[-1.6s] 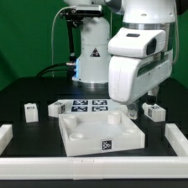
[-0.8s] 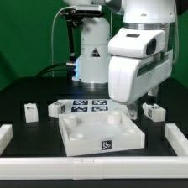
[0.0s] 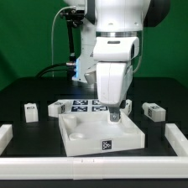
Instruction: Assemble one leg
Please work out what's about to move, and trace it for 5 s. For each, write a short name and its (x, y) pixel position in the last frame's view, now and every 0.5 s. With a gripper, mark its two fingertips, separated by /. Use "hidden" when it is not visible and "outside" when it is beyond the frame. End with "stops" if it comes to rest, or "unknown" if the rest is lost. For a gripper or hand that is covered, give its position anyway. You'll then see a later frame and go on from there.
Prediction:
white square tabletop: (101, 132) (101, 132) (101, 132) (101, 132) (101, 132) (101, 133) (101, 133) (101, 135) (107, 137) (125, 140) (137, 143)
gripper: (115, 120)/(120, 109) (110, 121)/(108, 110) (112, 116)/(104, 106) (106, 117)/(99, 107) (96, 121)/(90, 110) (96, 125)/(91, 113) (94, 120)/(93, 118) (93, 119)/(93, 118) (106, 120)/(106, 119) (122, 125)/(122, 124) (130, 128)/(129, 127)

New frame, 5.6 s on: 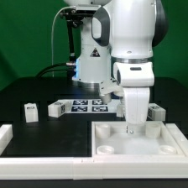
gripper: (131, 134)/(127, 123) (131, 134)/(127, 122) (132, 116)/(132, 107) (134, 111)/(137, 103) (134, 110)/(150, 103) (148, 108)/(168, 103) (154, 107)/(175, 102) (148, 109)/(168, 104) (145, 111)/(165, 106) (148, 114)/(162, 110) (151, 113)/(159, 111)

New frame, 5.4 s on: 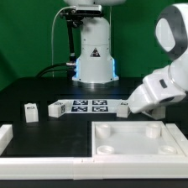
white table leg with tags: (154, 111) (157, 93) (158, 92) (147, 90) (142, 95) (161, 98) (171, 100) (168, 101) (176, 104) (175, 110) (175, 116)
gripper: (150, 111)/(159, 109) (152, 87)/(161, 85) (155, 92)/(164, 90) (142, 89)/(152, 86) (129, 92)/(138, 91) (155, 96)/(165, 94) (166, 98)/(176, 96) (162, 98)/(175, 95) (169, 101)/(182, 98) (164, 105)/(178, 103) (167, 112)/(180, 109)

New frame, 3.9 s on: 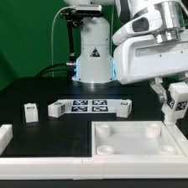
white table leg with tags: (176, 103) (175, 109) (175, 115) (175, 121) (173, 125) (172, 130) stops
gripper: (170, 101)/(183, 98) (163, 106)/(176, 104) (164, 109)/(178, 107) (166, 121)/(180, 118) (164, 125)/(177, 123) (163, 128)/(177, 126) (157, 131)/(182, 126) (154, 131)/(185, 126) (156, 117)/(186, 112) (157, 123)/(186, 114) (162, 122)/outside

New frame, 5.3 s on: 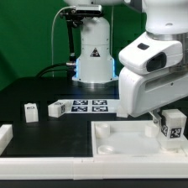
white square tabletop: (137, 142) (138, 142) (139, 142) (140, 142) (140, 142) (140, 142) (140, 142) (139, 142) (139, 141) (138, 138) (139, 139)
white table leg with tags: (172, 131) (174, 131) (175, 131) (175, 131) (172, 131) (171, 131) (172, 131) (172, 131) (172, 130) (169, 127) (166, 127)
gripper: (163, 124)/outside (168, 122)/(183, 116) (168, 122)/(183, 116) (168, 118)/(186, 118) (174, 117)/outside (168, 118)/outside (159, 129)/outside (164, 133)/outside (170, 130)/(181, 123) (167, 128)/(181, 123) (158, 126)/(175, 126)

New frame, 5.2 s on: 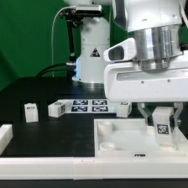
white table leg with tags: (164, 128) (166, 129) (173, 128) (175, 128) (175, 128) (175, 128) (175, 128) (172, 128) (170, 127) (172, 127) (173, 127)
gripper: (155, 126)/(172, 126) (155, 124)/(167, 126) (153, 123)/(171, 127) (148, 124)/(184, 123) (153, 124)/outside (166, 120)/outside (157, 128)/outside (163, 126)/(180, 124) (162, 127)/(179, 125) (163, 127)/(176, 128) (171, 125)/(178, 128)

